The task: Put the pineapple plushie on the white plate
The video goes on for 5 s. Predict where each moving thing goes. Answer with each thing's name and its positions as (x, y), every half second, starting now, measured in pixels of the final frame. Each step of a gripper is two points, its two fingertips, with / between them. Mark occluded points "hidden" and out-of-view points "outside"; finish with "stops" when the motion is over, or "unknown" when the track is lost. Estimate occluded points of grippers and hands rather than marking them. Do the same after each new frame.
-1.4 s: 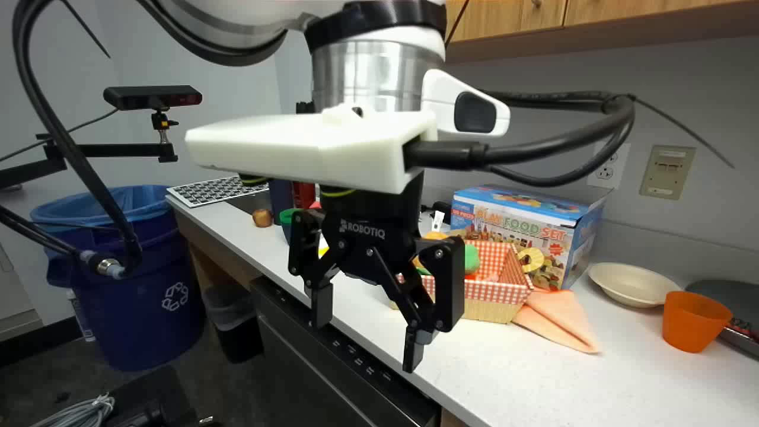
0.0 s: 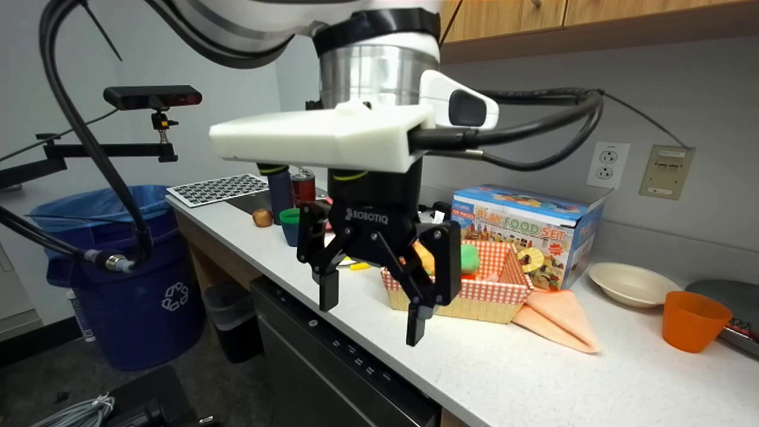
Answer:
pineapple plushie: (432, 257) (432, 257) (432, 257) (432, 257) (432, 257) (432, 258) (435, 256) (448, 228) (465, 200) (454, 202) (434, 207)
gripper: (413, 343)/(333, 312) (442, 245)/(375, 238) (464, 216)/(409, 217) (471, 221)/(425, 222) (467, 237)/(426, 234) (464, 260)/(424, 255) (460, 266)/(433, 262) (463, 224)/(452, 225) (488, 194)/(480, 197) (476, 199)/(469, 202) (463, 206)/(456, 208)

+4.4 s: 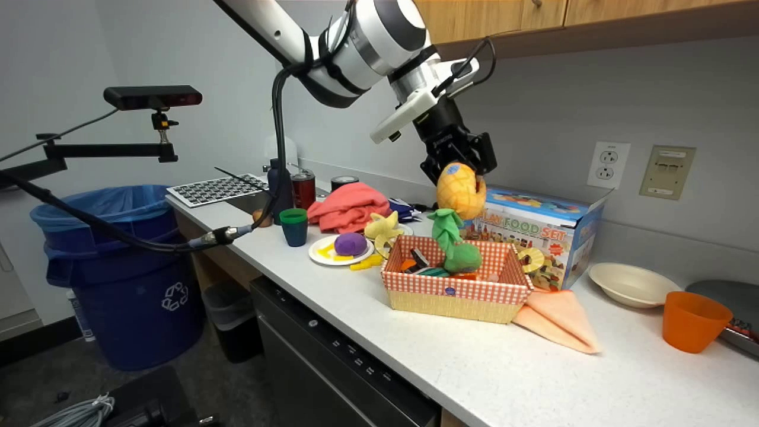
pineapple plushie: (458, 202) (438, 206) (417, 219) (393, 248) (373, 237) (357, 209) (347, 192) (344, 191) (344, 221) (331, 223) (331, 223)
gripper: (479, 198)/(472, 200) (466, 204)/(459, 206) (437, 209)/(429, 210) (408, 256)/(401, 255) (388, 236)/(381, 236) (368, 204)/(361, 204) (352, 181)/(346, 182) (357, 170)/(336, 174) (364, 160)/(333, 166) stops

